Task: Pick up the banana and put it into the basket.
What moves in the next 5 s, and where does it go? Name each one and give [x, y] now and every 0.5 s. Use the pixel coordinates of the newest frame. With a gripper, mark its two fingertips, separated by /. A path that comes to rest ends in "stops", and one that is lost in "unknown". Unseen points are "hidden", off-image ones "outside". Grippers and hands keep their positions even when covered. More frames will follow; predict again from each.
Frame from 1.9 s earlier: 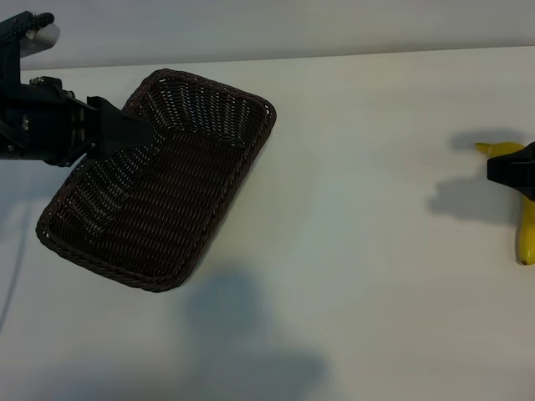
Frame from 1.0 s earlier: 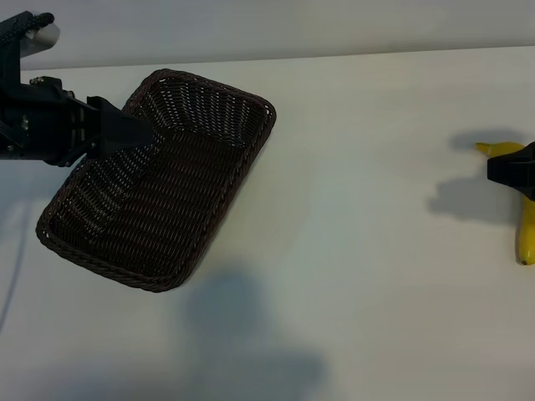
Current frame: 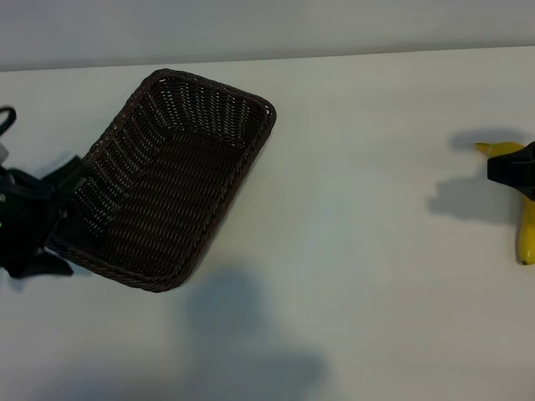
dark brown wicker basket: [157, 180] [157, 180] [158, 180] [157, 179] [173, 171] [208, 154] [237, 147] [258, 157] [279, 166] [293, 172] [294, 170]
left gripper: [93, 236]/[73, 272] [94, 240]/[78, 280] [102, 247]/[88, 280] [104, 250]/[90, 279] [110, 229]/[90, 245] [127, 181]/[98, 184] [148, 155]/[114, 149] [179, 159]/[139, 152] [210, 163]/[164, 155] [208, 153]/[160, 145] [149, 117]/[102, 112]

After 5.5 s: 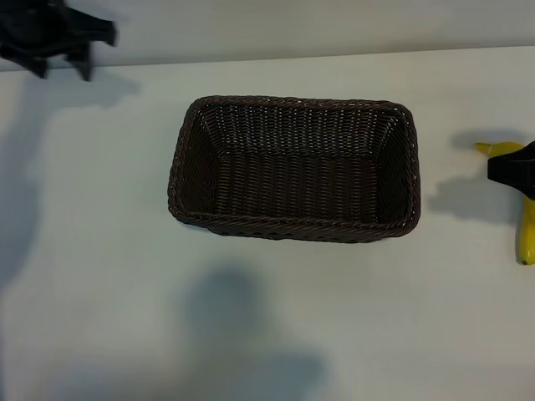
yellow banana: [527, 194] [527, 194] [527, 194] [527, 194] [527, 194] [527, 194] [527, 194] [527, 194] [529, 173] [532, 129] [482, 97]
right gripper: [488, 175]/[488, 164] [488, 175]/[488, 164] [488, 175]/[488, 164] [488, 175]/[488, 164] [488, 175]/[488, 164] [513, 141]/[513, 130] [524, 169]/[527, 156] [525, 193]/[533, 182] [518, 203]/[533, 195] outside [480, 119]/[493, 102]

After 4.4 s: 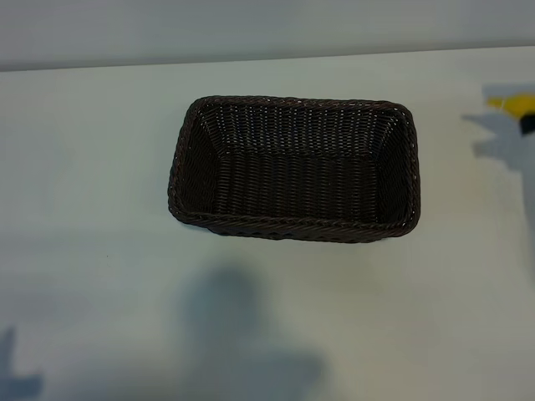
yellow banana: [533, 139] [515, 94] [361, 109] [336, 137] [312, 165] [305, 179] stops
right gripper: outside [514, 115]/[527, 100] [356, 135]/[367, 107] [332, 156]/[343, 132] [309, 177]/[318, 156] [298, 140]/[311, 118] [412, 89]/[447, 75] outside outside outside outside

